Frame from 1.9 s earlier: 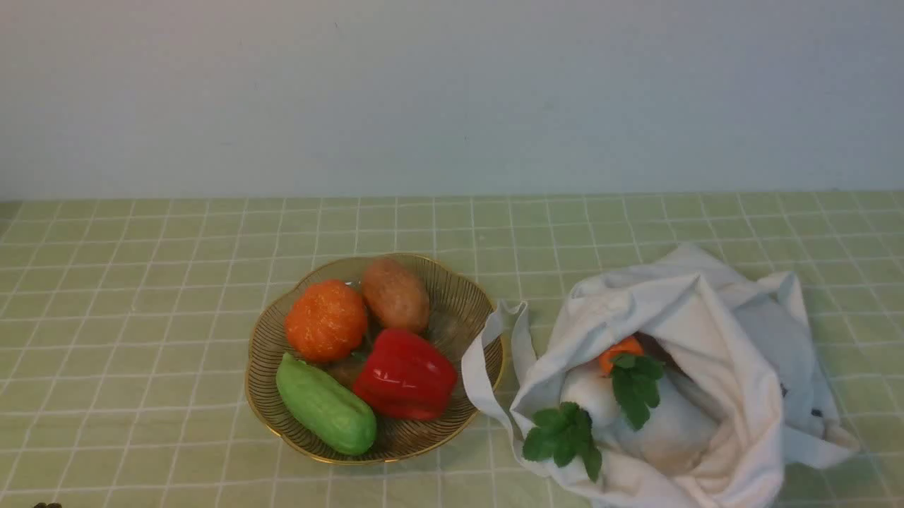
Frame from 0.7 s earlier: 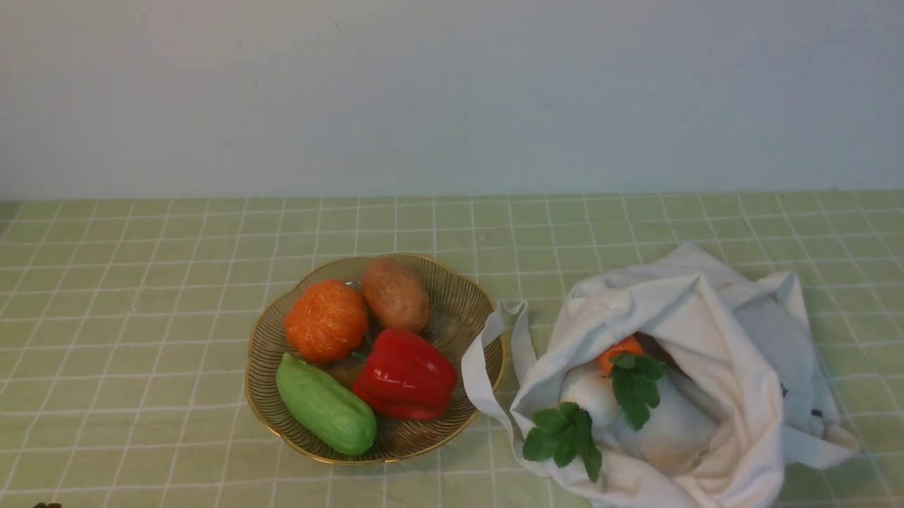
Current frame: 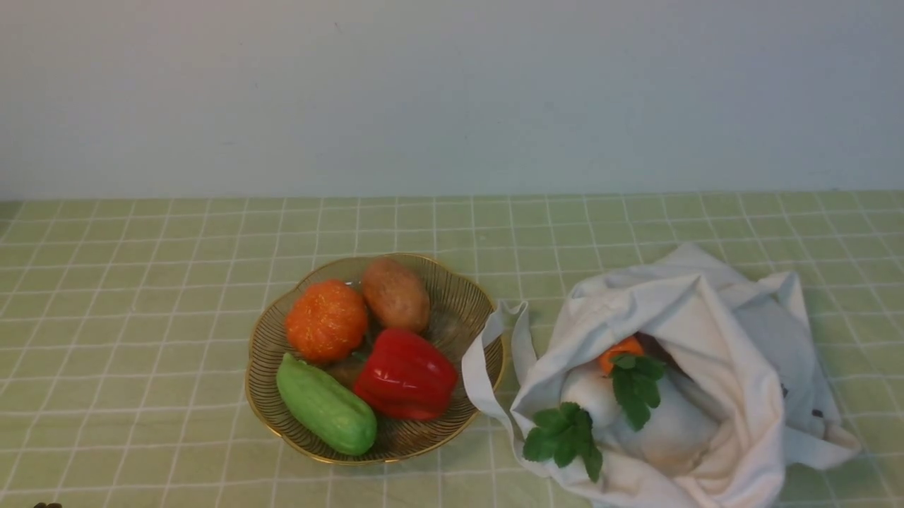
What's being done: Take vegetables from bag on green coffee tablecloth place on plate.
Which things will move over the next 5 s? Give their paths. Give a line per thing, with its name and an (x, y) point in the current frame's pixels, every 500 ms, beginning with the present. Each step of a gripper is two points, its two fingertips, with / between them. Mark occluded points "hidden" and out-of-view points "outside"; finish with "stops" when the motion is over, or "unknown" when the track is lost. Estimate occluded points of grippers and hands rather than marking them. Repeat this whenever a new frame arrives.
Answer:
white radish with green leaves: (590, 397) (590, 397) (590, 397) (590, 397) (593, 397) (596, 392) (596, 389) (596, 388) (595, 385) (596, 388) (653, 391)
orange carrot with green leaves: (623, 358) (623, 358) (623, 358) (623, 360) hidden hidden hidden hidden hidden (627, 341) (651, 275)
dark purple eggplant: (655, 351) (655, 351) (655, 351) hidden hidden hidden hidden hidden hidden hidden (658, 373)
robot's right gripper: outside outside (771, 336)/(771, 336) (616, 415)/(622, 414) (579, 390)/(622, 391) (572, 379)/(628, 388) (586, 353)/(645, 366) (592, 360)/(646, 384) (581, 358)/(632, 385) (581, 360)/(630, 381) (628, 352)/(682, 362)

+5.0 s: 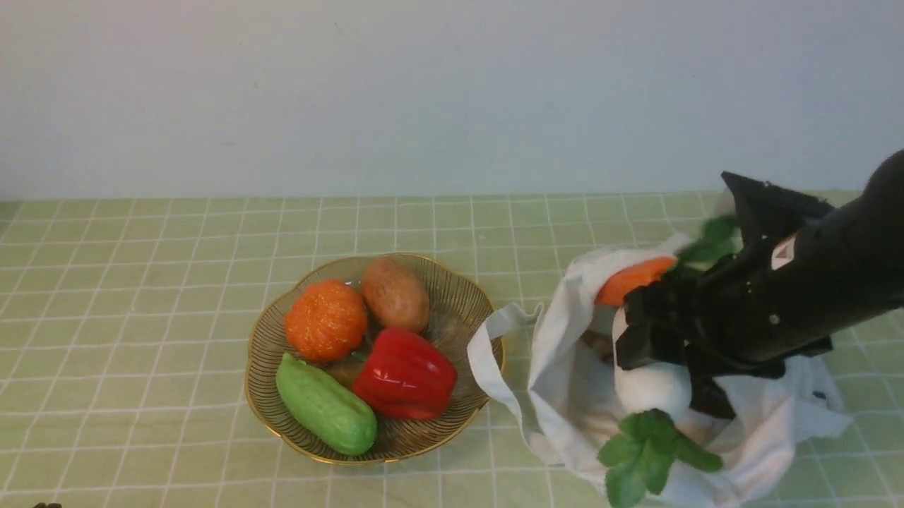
white radish with green leaves: (653, 391) (643, 411) (527, 342) (457, 310) (455, 335) (453, 350) stops
orange carrot with green leaves: (651, 275) (578, 384) stops
robot's right gripper: (628, 352)/(682, 362) (624, 389)/(676, 394) (467, 299)/(516, 293) (435, 284)/(480, 271) (425, 292)/(482, 274) (577, 93)/(579, 92) outside outside outside outside outside

